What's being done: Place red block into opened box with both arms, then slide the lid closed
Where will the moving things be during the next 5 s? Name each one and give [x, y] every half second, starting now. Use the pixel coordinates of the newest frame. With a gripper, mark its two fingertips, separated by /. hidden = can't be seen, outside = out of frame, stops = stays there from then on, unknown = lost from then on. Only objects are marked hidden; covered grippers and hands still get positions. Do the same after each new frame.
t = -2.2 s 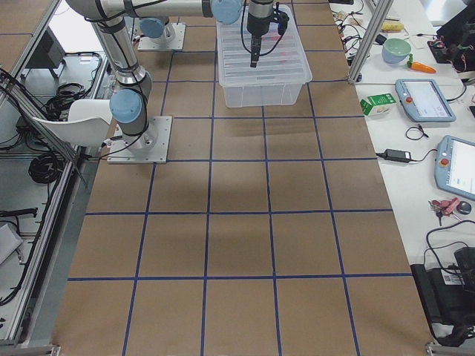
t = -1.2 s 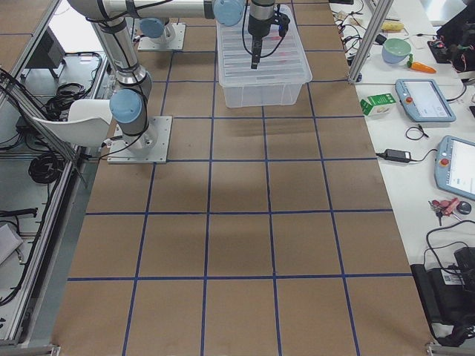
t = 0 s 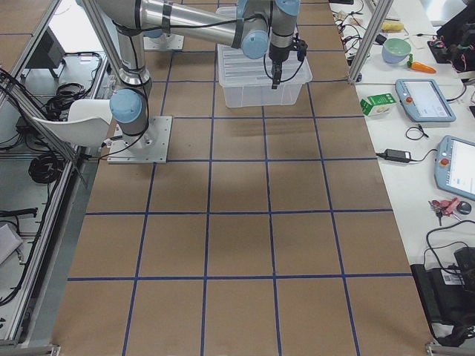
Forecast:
clear plastic box lid: [261, 45] [261, 45] [262, 46] [262, 47] [262, 50] [263, 58] [264, 65] [265, 70] [265, 71] stops
robot's right gripper: [273, 73]/[273, 88] [274, 78]/[274, 93] [270, 82]/[271, 96] [270, 84]/[272, 98] [273, 89]/[274, 104] [275, 96]/[276, 111] [277, 104]/[277, 119] [277, 110]/[278, 126] [277, 115]/[278, 131] [276, 116]/[278, 133] [276, 111]/[278, 127]

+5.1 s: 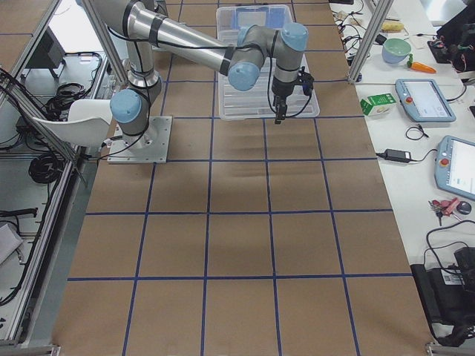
robot's left gripper: outside outside outside outside outside outside [262, 6]/[252, 10] [260, 13]/[250, 17] [258, 17]/[252, 20] [257, 14]/[254, 16] outside/[252, 0]
robot's right gripper: [275, 105]/[276, 122] [265, 86]/[266, 103] [262, 79]/[264, 96] [261, 73]/[262, 89] [257, 66]/[258, 82] [251, 64]/[253, 79] stops

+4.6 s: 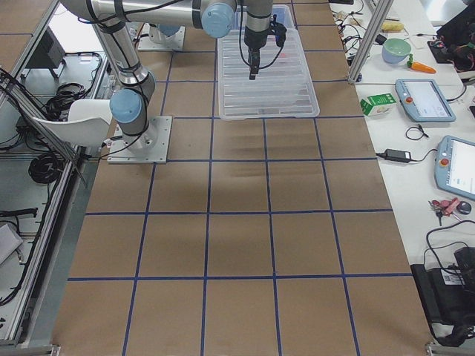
robot's left gripper: [257, 13]/[253, 15] outside outside [252, 3]/[252, 6] [255, 13]/[255, 17] [253, 25]/[253, 28] [251, 28]/[251, 31] [255, 19]/[255, 27] outside outside outside
robot's right gripper: [251, 64]/[252, 79] [251, 64]/[253, 80] [253, 63]/[254, 79] [253, 63]/[254, 79] [254, 64]/[255, 79] [254, 64]/[255, 80] [253, 65]/[255, 80] [253, 65]/[254, 80] [254, 66]/[255, 82] [258, 79]/[257, 95] [267, 101]/[267, 118]

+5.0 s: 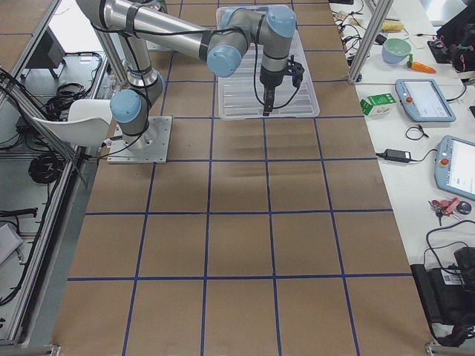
clear plastic box lid: [265, 74] [265, 74] [265, 74] [265, 74] [265, 72] [264, 70] [264, 64] [263, 55] [262, 50] [261, 45] [261, 45]
robot's right gripper: [267, 100]/[267, 117] [271, 118]/[271, 136] [267, 123]/[267, 141] [265, 123]/[265, 140] [264, 121]/[265, 139] [264, 118]/[265, 135] [265, 109]/[265, 125] [265, 100]/[265, 115] [264, 90]/[263, 104] [263, 87]/[262, 101] [268, 82]/[267, 96]

